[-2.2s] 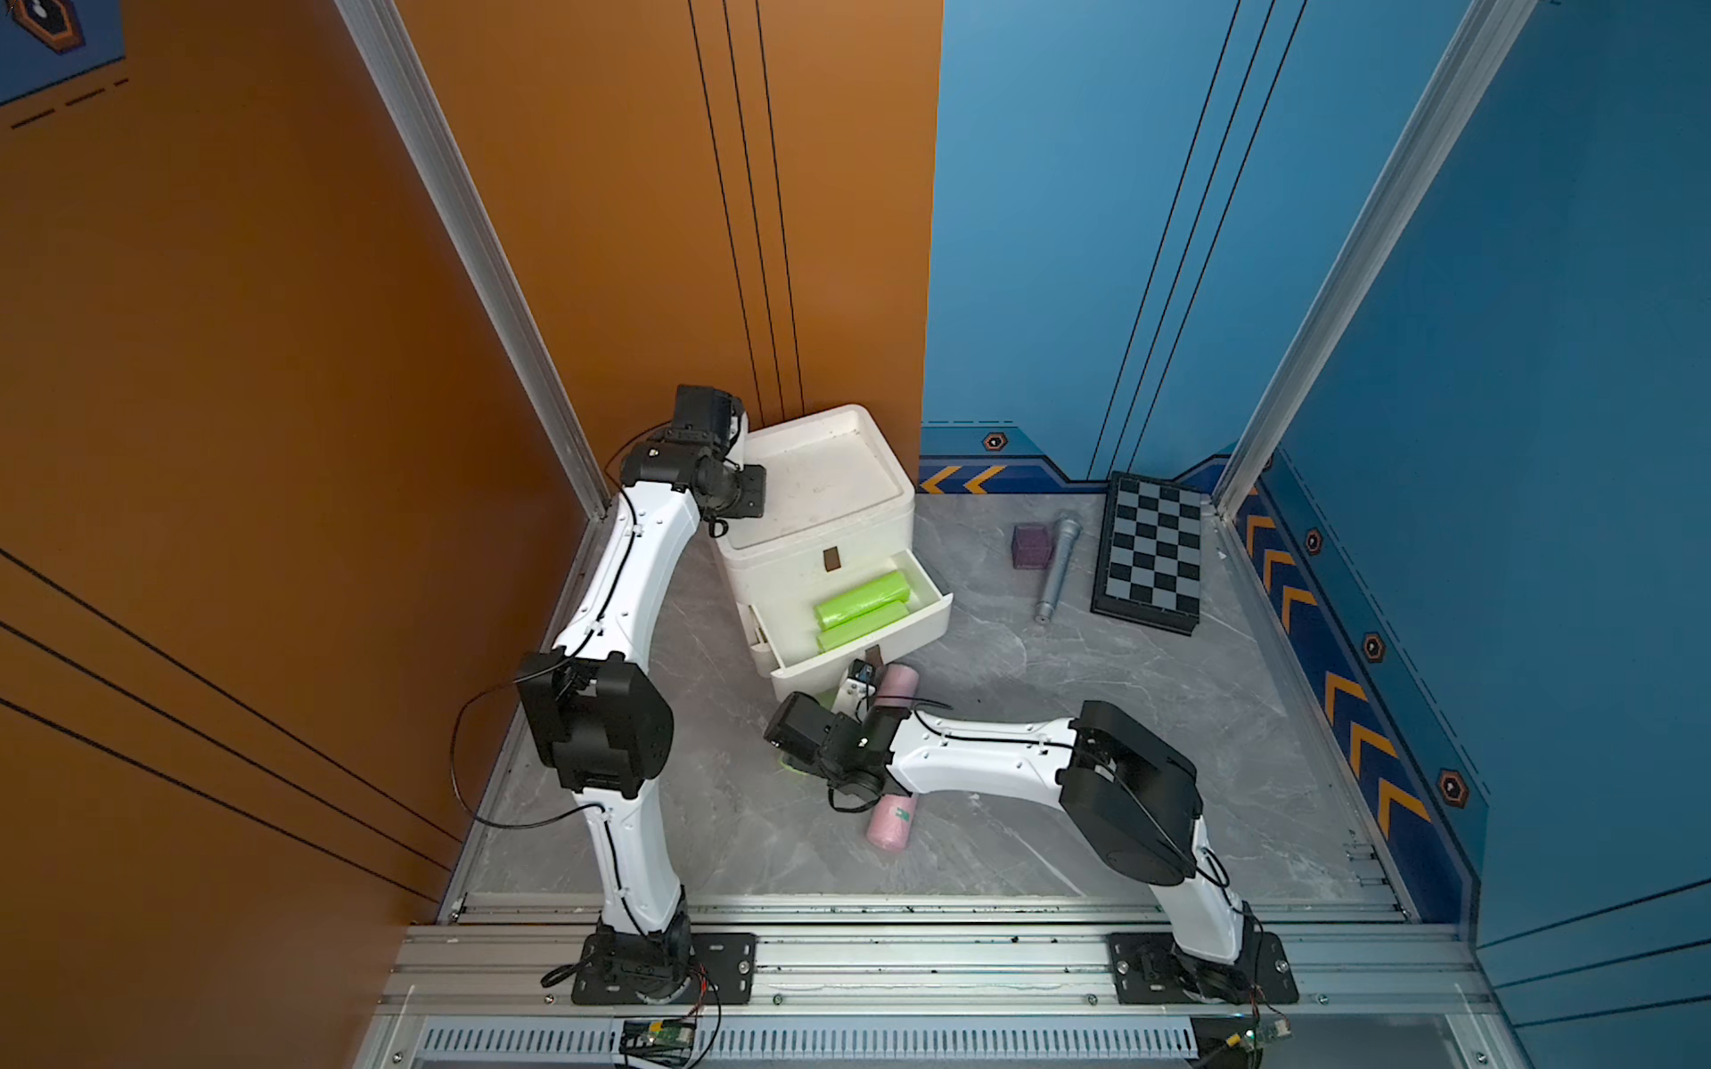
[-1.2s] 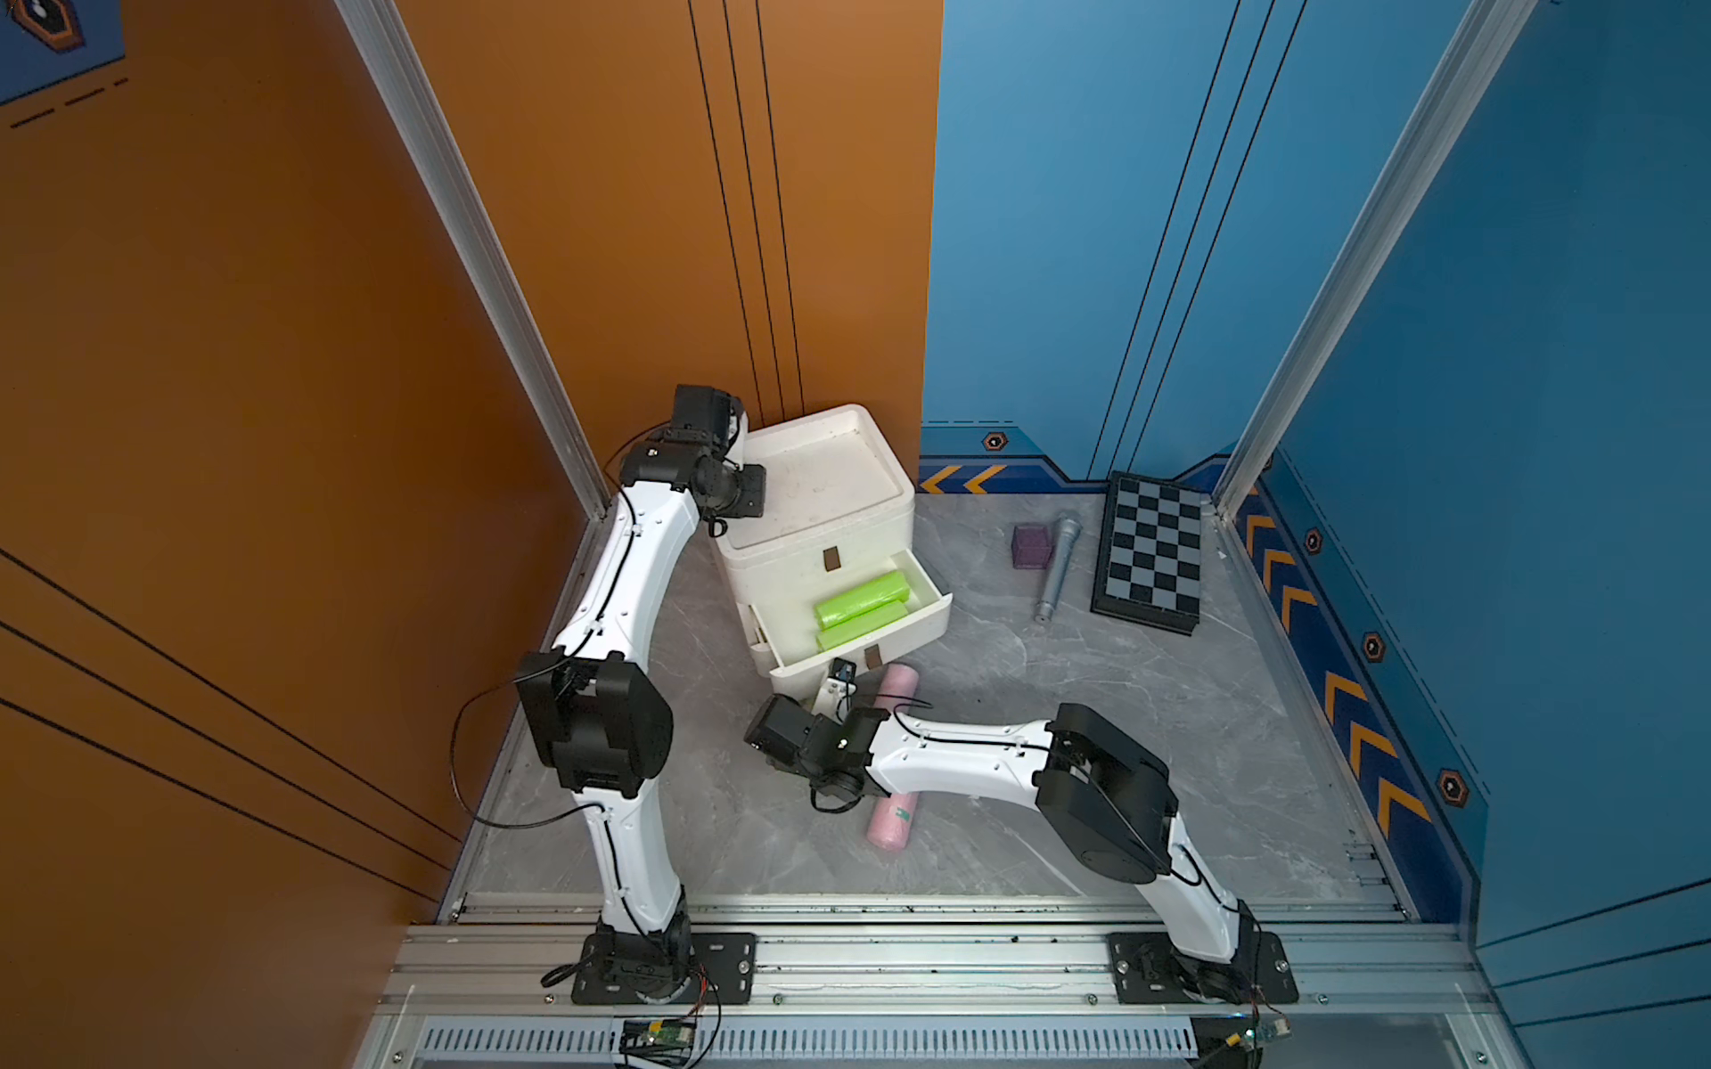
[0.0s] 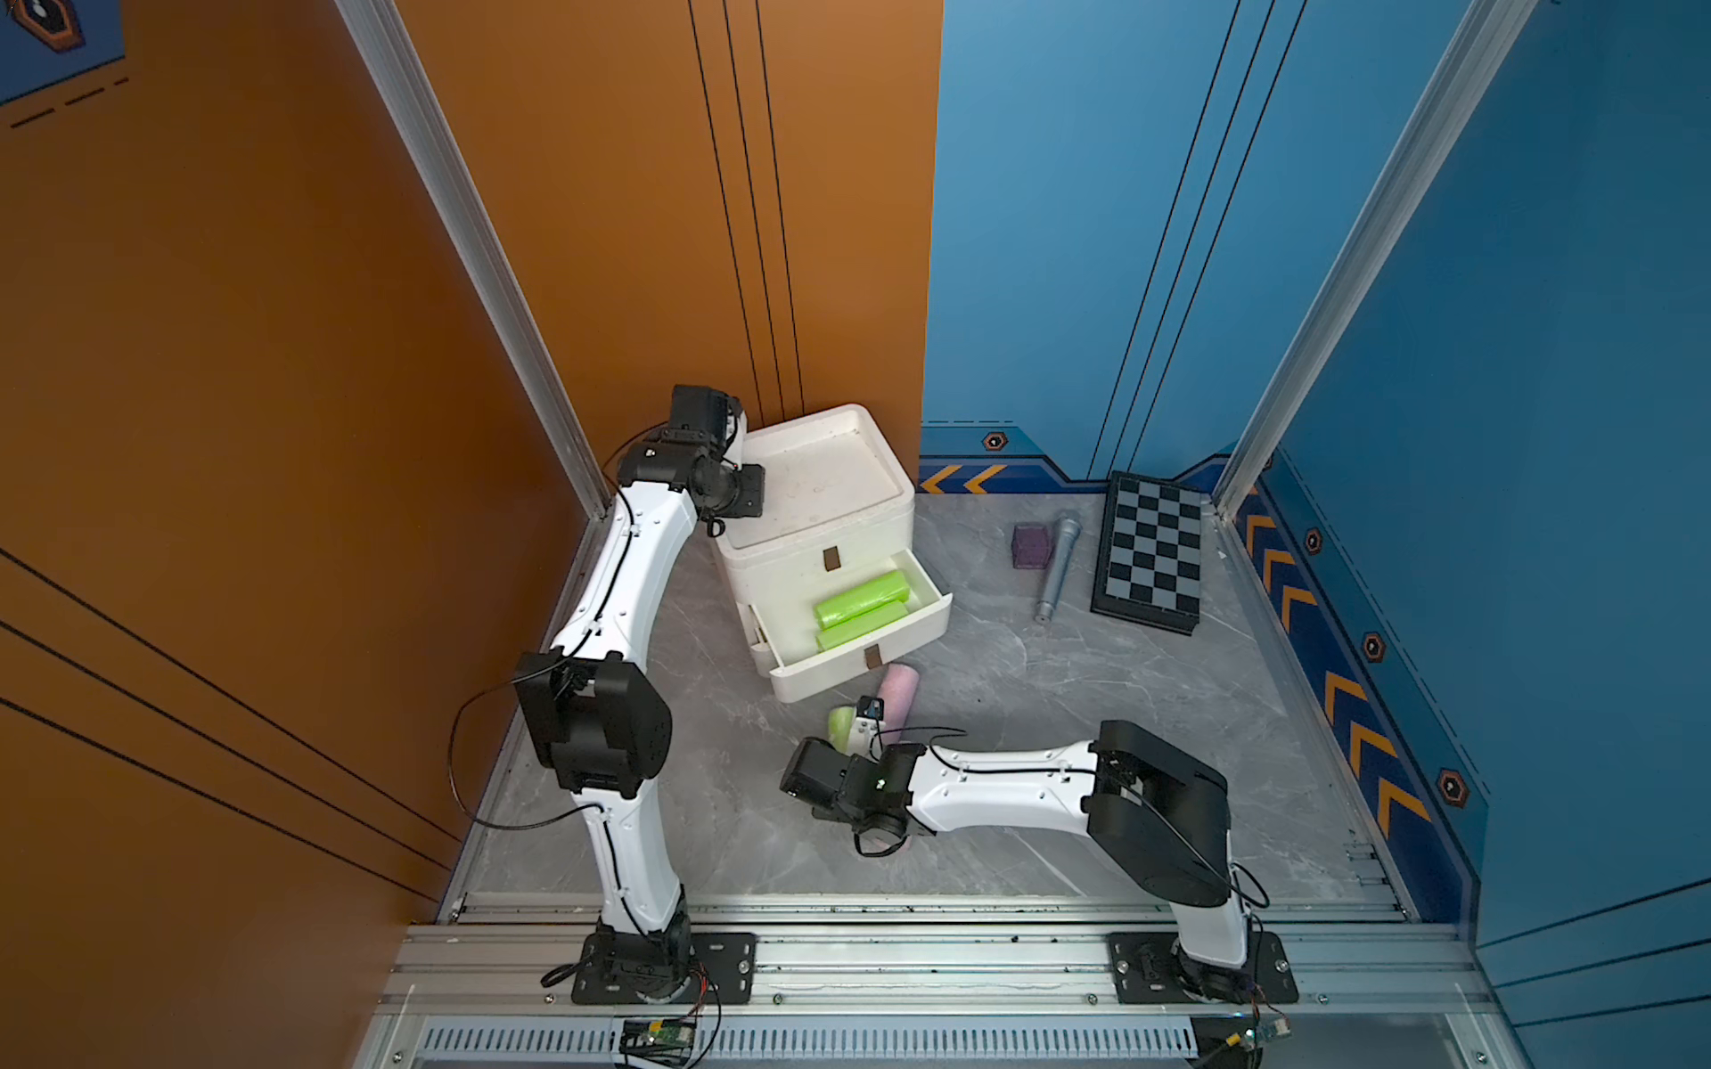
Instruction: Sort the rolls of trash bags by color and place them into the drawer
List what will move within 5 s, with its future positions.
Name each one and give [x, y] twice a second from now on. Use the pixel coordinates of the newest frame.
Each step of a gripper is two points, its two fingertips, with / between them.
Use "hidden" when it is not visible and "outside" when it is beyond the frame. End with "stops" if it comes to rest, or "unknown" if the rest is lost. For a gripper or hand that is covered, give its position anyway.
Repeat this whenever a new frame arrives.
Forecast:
green trash bag roll: [839, 751] [843, 747] [846, 748] [847, 748] [854, 764] [858, 749] [851, 640] [849, 570] [850, 574] [852, 582] [856, 594]
robot's right gripper: [827, 784]/[862, 789] [830, 760]/[871, 765] [821, 750]/[873, 755] [831, 744]/[866, 747] [847, 766]/[872, 768] [839, 757]/[864, 763] [841, 606]/[860, 621] [825, 571]/[842, 590] [841, 557]/[859, 583] [839, 555]/[863, 594] [881, 564]/[891, 579]

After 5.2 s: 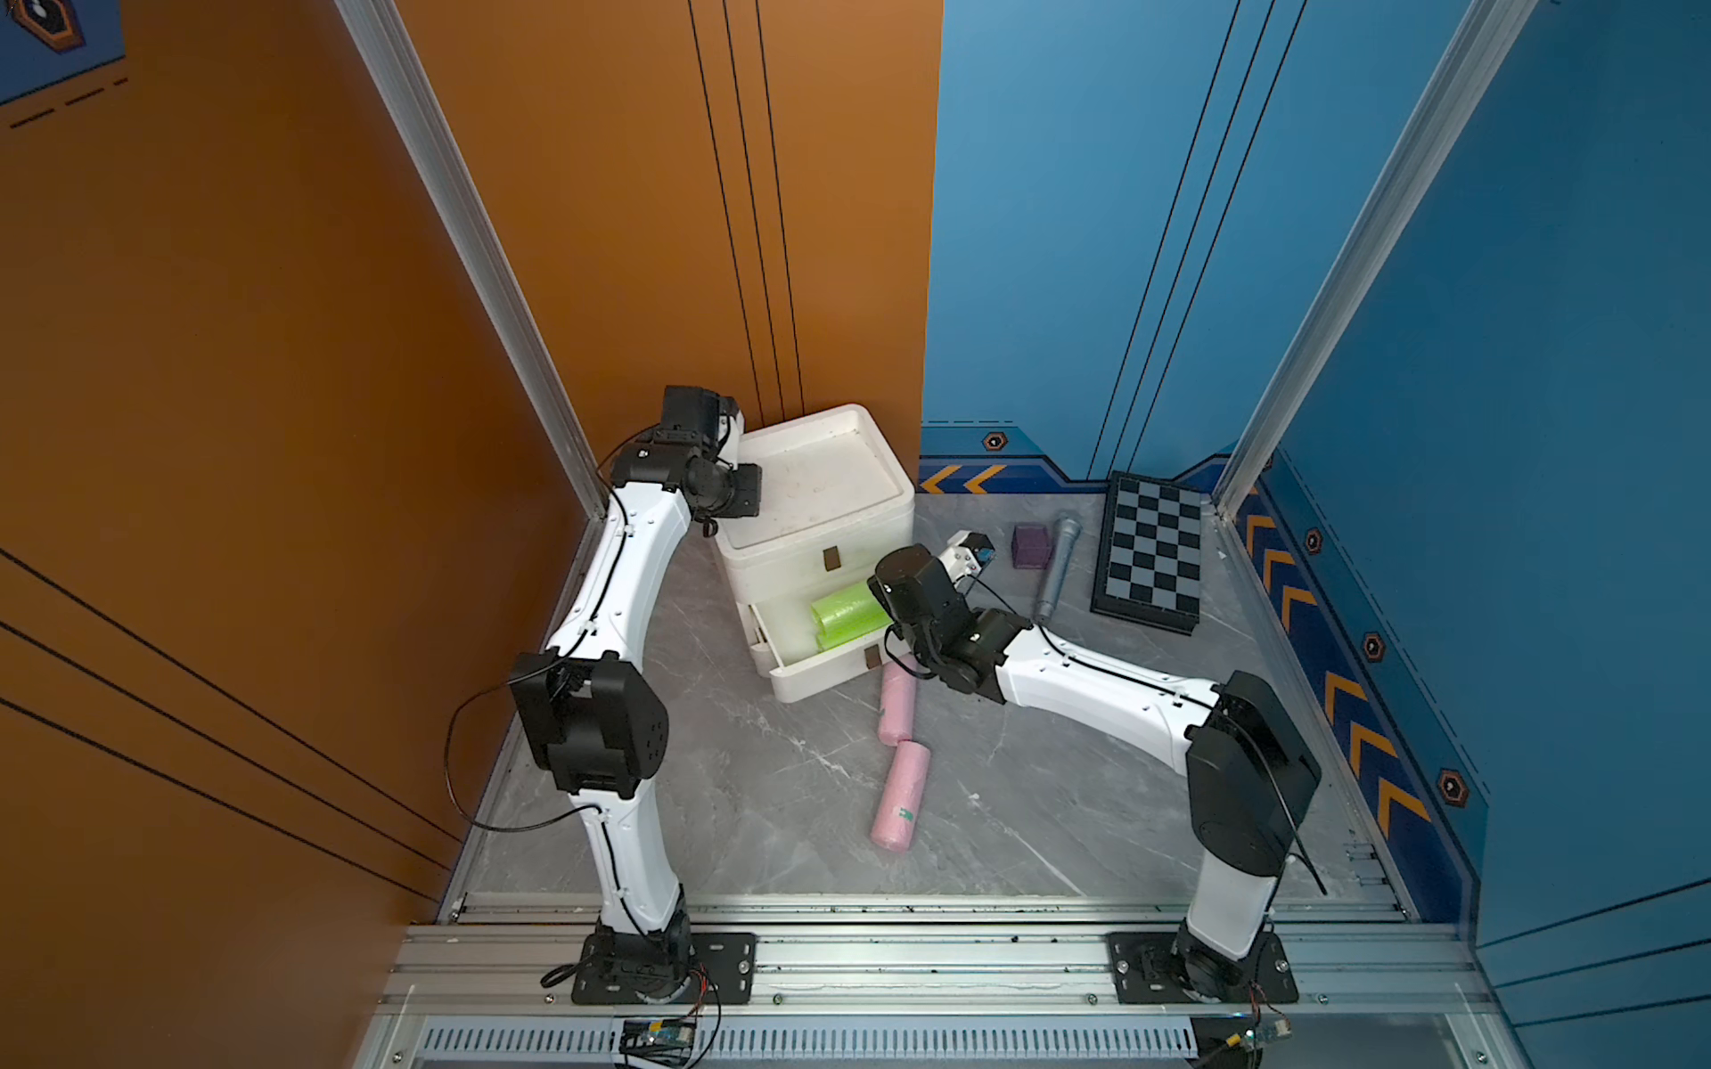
green trash bag roll: [858, 599] [858, 599] [858, 599] [856, 595] [852, 585] [848, 575] [844, 569] stops
green trash bag roll: [864, 625] [864, 625] [864, 625] [862, 621] [859, 609] [855, 598] [852, 591] stops
white drawer cabinet: [815, 526] [815, 526] [815, 526] [813, 524] [805, 518] [798, 512] [791, 508] stops
white drawer with brown tab: [847, 625] [847, 625] [847, 625] [846, 622] [841, 614] [837, 606] [833, 600] stops
robot's left gripper: [744, 500]/[745, 500] [744, 499]/[745, 499] [752, 495]/[753, 495] [755, 496]/[757, 496] [755, 495]/[756, 495] [755, 492]/[756, 492] [746, 482]/[747, 482] [714, 463]/[715, 463] [712, 430]/[713, 430] [701, 395]/[702, 394] [715, 395]/[715, 394]
robot's right gripper: [885, 560]/[894, 572] [875, 570]/[887, 581] [915, 625]/[930, 634] [909, 654]/[924, 662] [902, 649]/[917, 657] [871, 640]/[886, 646] [866, 624]/[880, 631] stops

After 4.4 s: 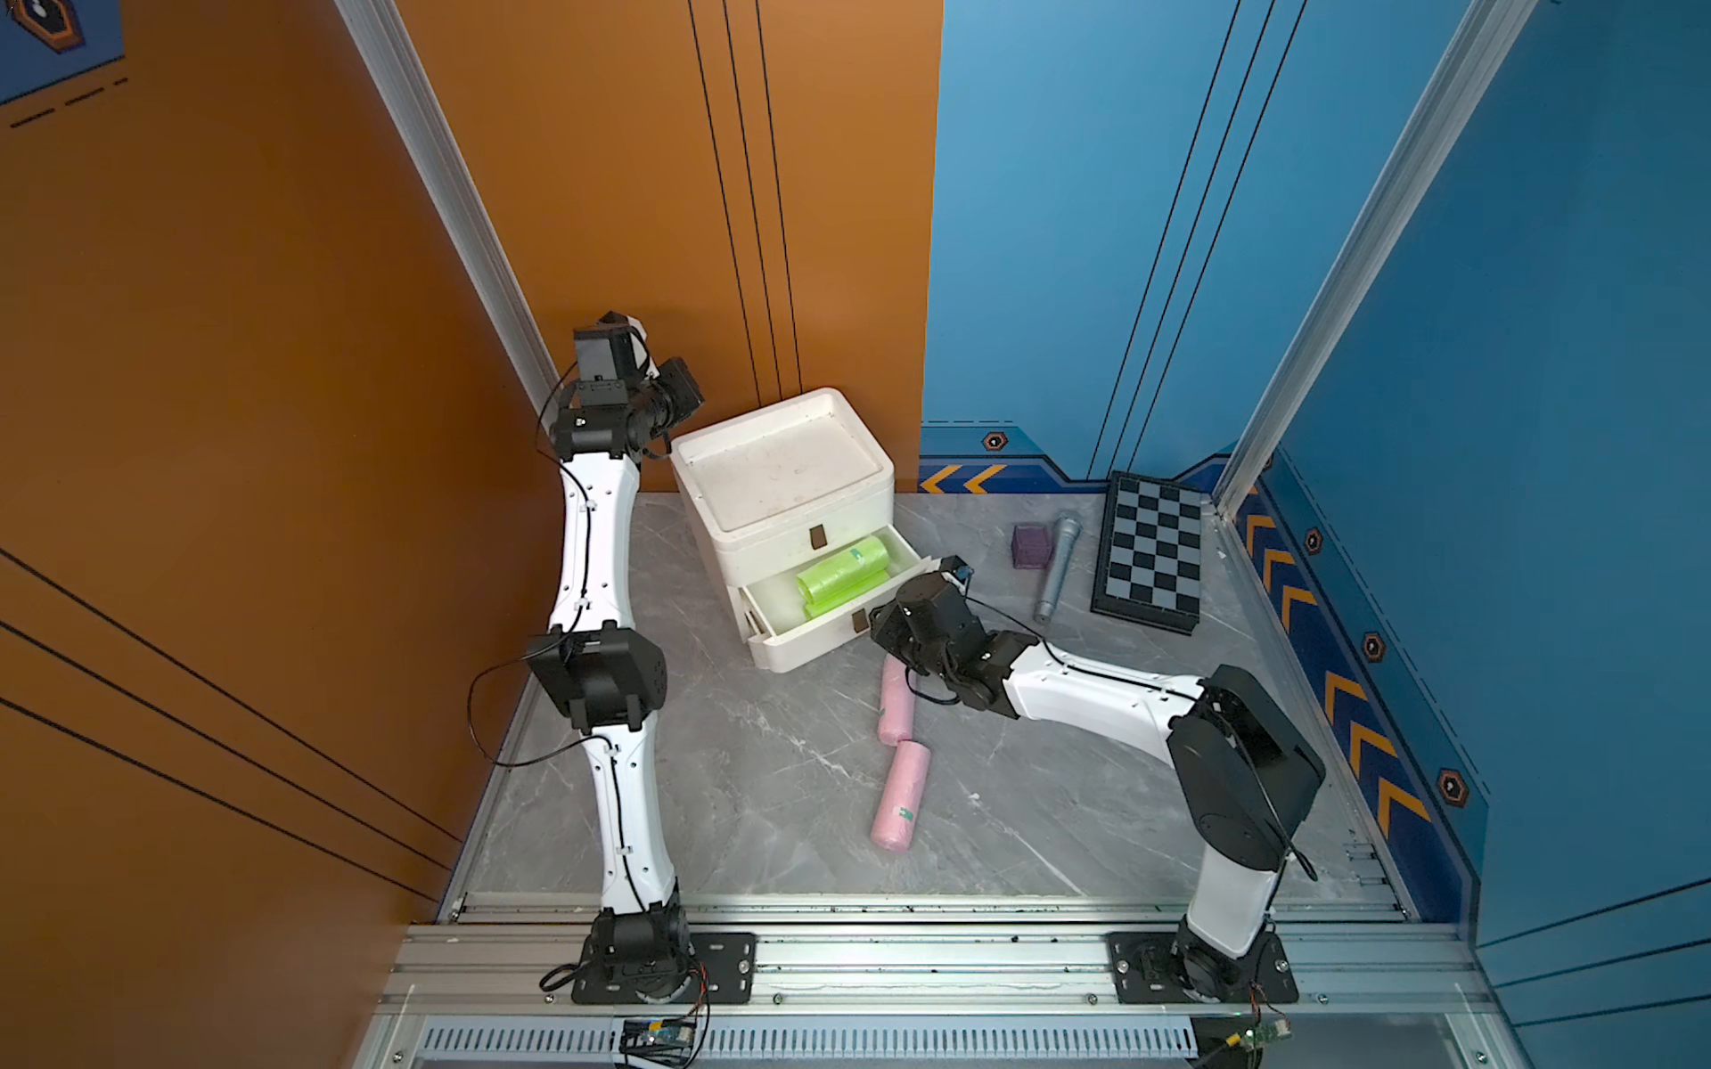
green trash bag roll: [842, 569] [839, 563] [833, 554] [822, 548] stops
green trash bag roll: [850, 591] [845, 584] [838, 576] [827, 567] [818, 562] stops
white drawer with brown tab: [831, 599] [828, 595] [822, 590] [813, 583] stops
robot's left gripper: [694, 384]/[694, 383] [710, 391]/[711, 391] [736, 426]/[736, 425] [744, 433]/[744, 433] [773, 443]/[773, 442] [774, 447]/[774, 447] stops
robot's right gripper: [872, 613]/[885, 622] [874, 619]/[886, 628] [853, 596]/[866, 604] [849, 593]/[862, 601] [825, 585]/[838, 593] [834, 573]/[846, 581] [822, 514]/[836, 519] [841, 545]/[855, 548] [837, 533]/[851, 536] [825, 540]/[838, 542] [826, 543]/[839, 543]

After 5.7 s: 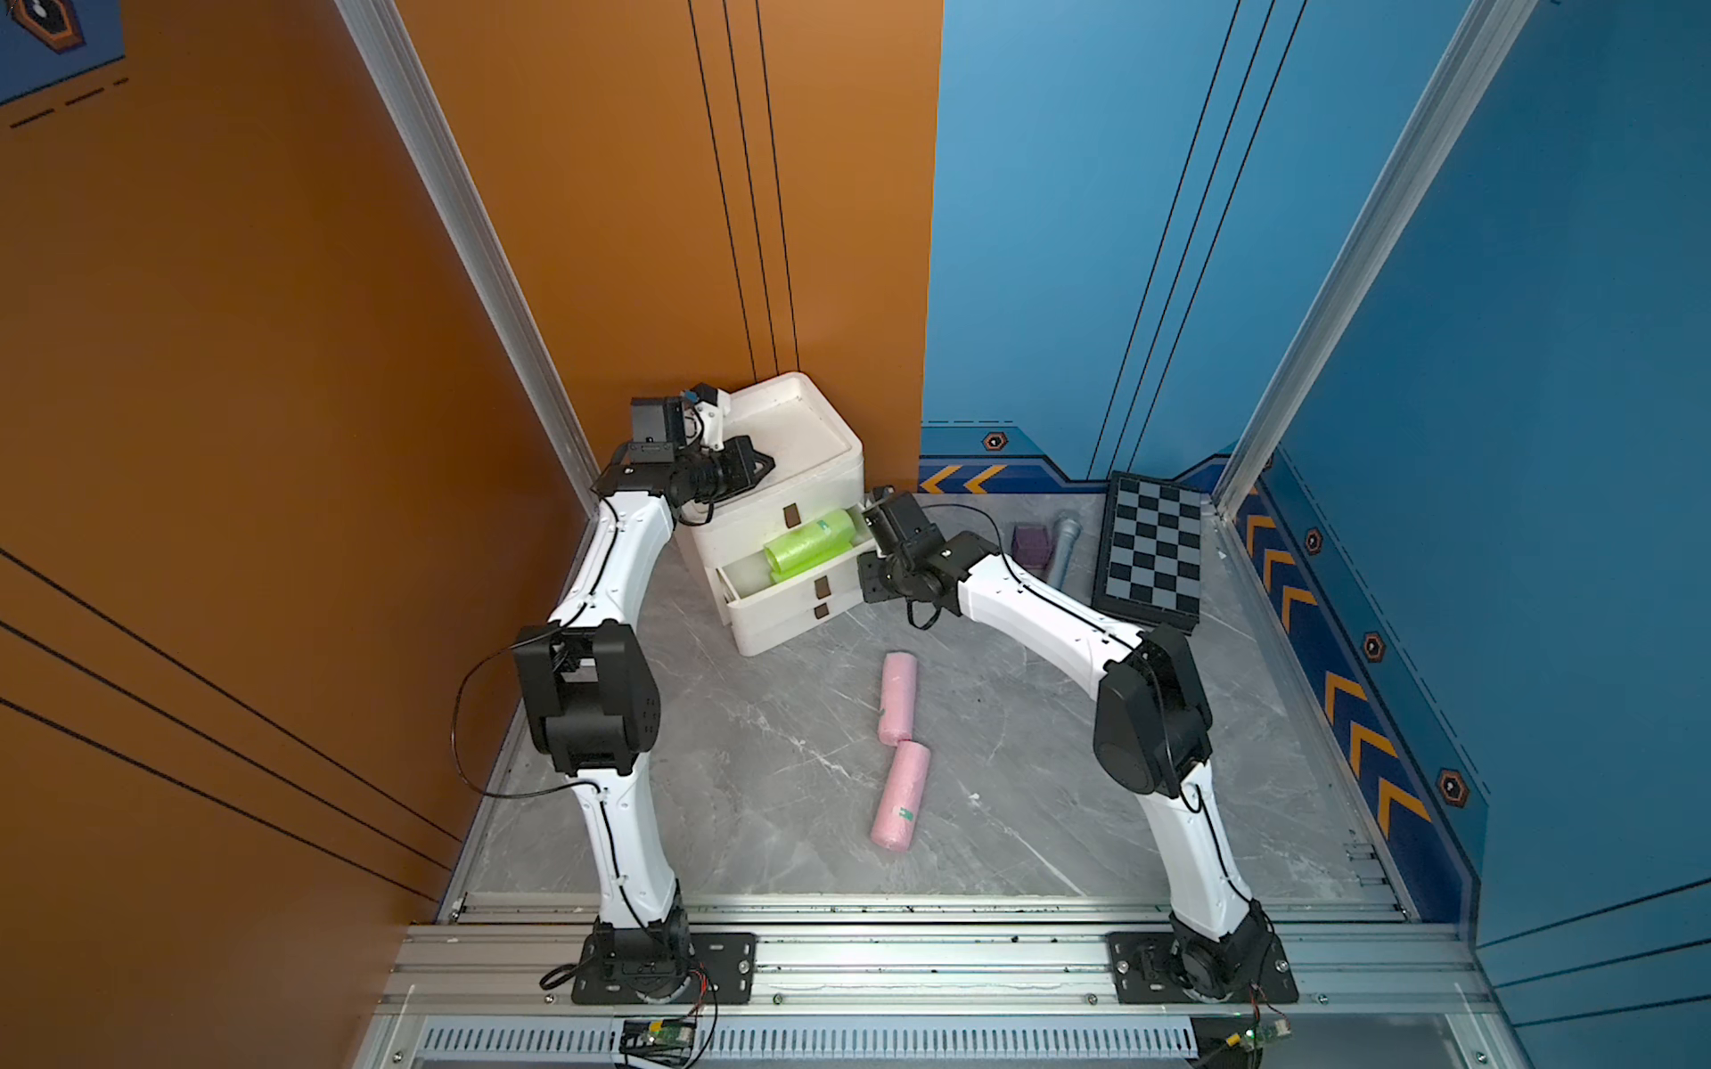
robot's right gripper: [865, 573]/[888, 569] [848, 582]/[885, 549] [845, 586]/[872, 547] [826, 613]/[848, 558] [832, 578]/[867, 546] [808, 625]/[849, 604] [821, 613]/[852, 601] [817, 604]/[845, 593] [814, 598]/[844, 587] [814, 599]/[839, 590] [809, 601]/[824, 596]

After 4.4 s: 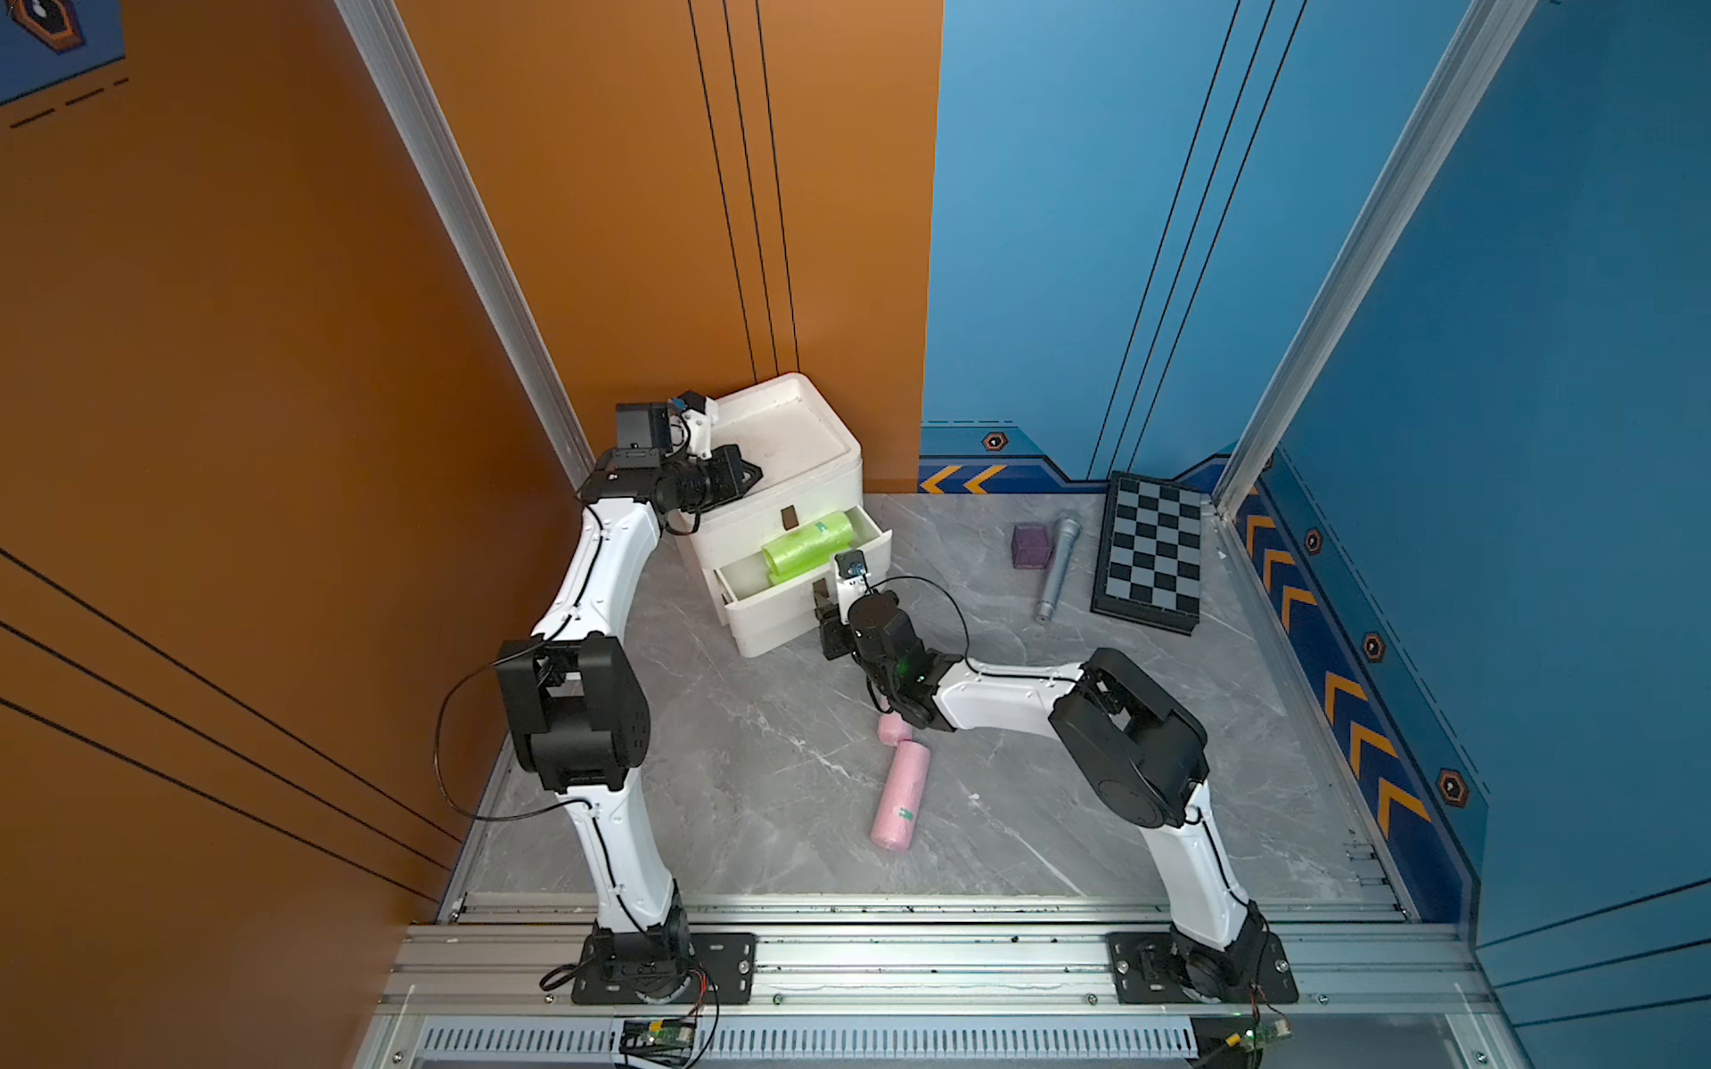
robot's right gripper: [815, 597]/[841, 588] [811, 608]/[828, 602] [809, 603]/[823, 598] [814, 599]/[815, 599] [857, 613]/[862, 613] [847, 584]/[861, 591] [831, 591]/[844, 599] [819, 590]/[832, 599] [809, 591]/[822, 599] [815, 595]/[816, 596] [826, 601]/[827, 601]

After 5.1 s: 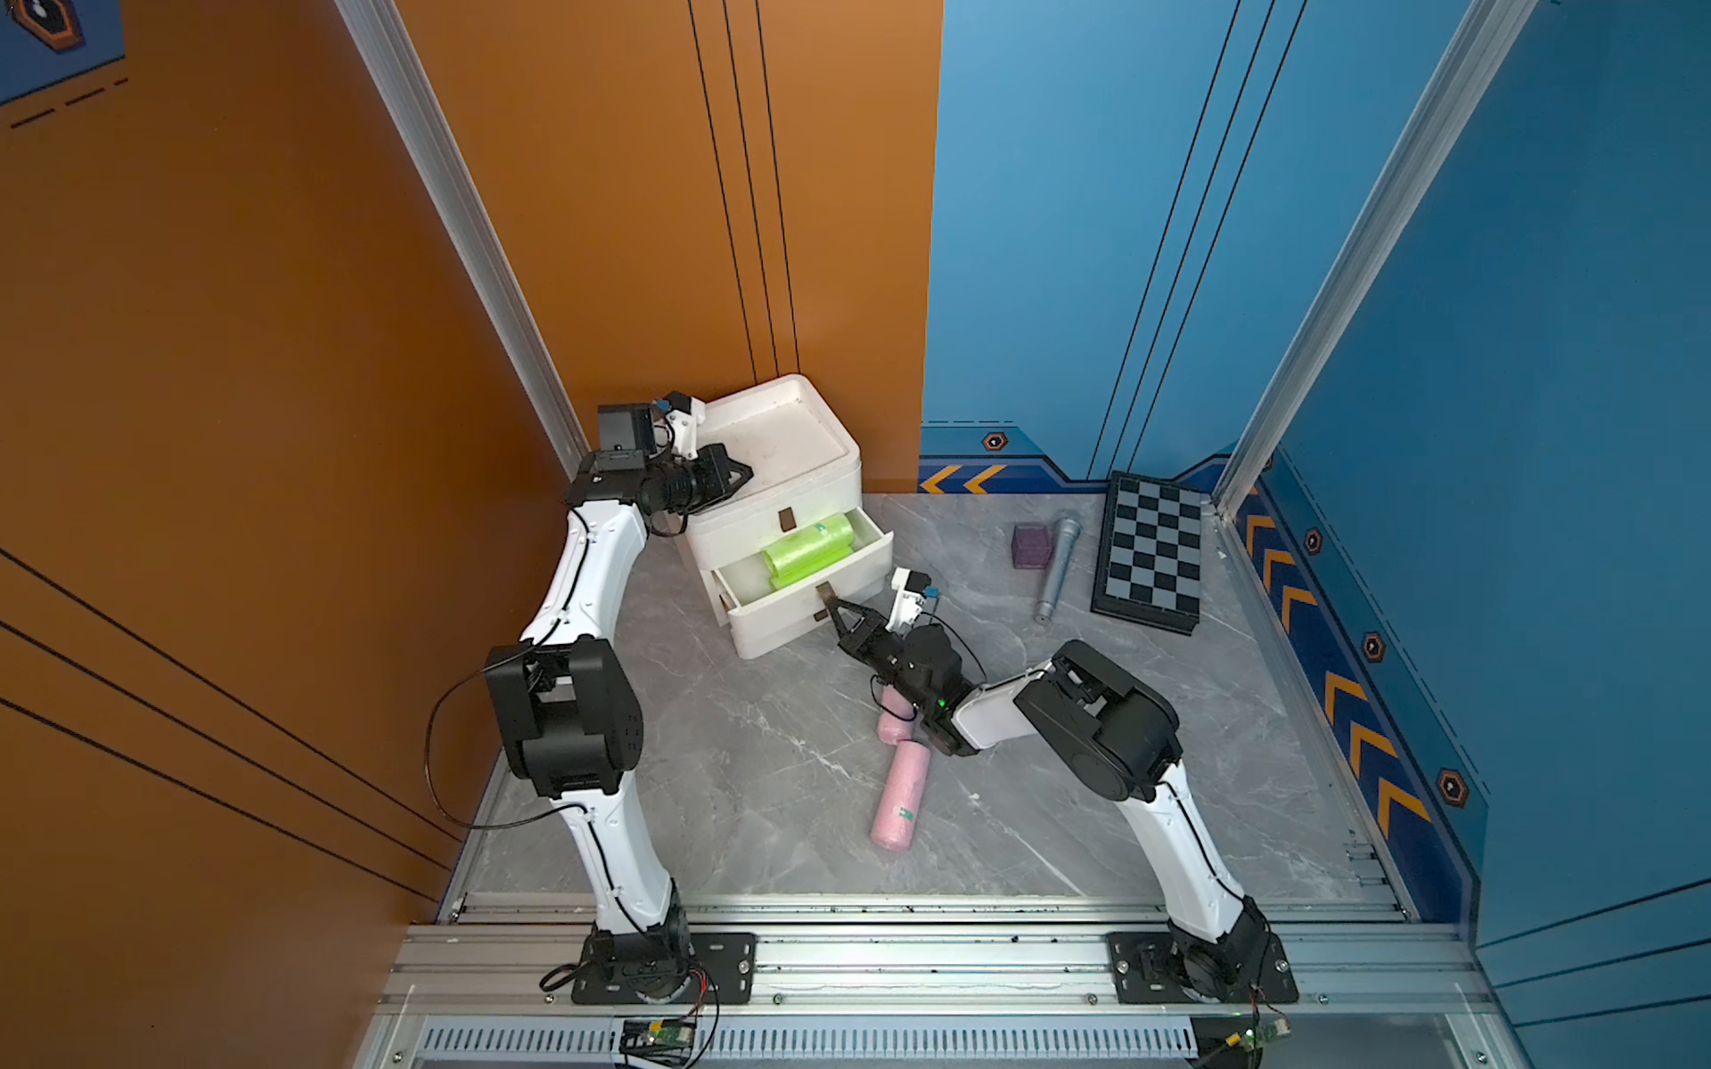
green trash bag roll: [807, 548] [814, 565] [821, 581] [824, 588] [824, 588] [821, 585] [807, 572] [807, 569] stops
green trash bag roll: [813, 564] [817, 585] [822, 606] stops
robot's right gripper: [830, 601]/[831, 602] [850, 626]/[850, 626] [850, 654]/[856, 656] [847, 608]/[857, 607] [836, 605]/[852, 599] [828, 606]/[845, 599] [823, 593]/[839, 586] [861, 567]/[877, 564] [885, 618]/[886, 618] [857, 651]/[857, 651] [828, 636]/[829, 636]

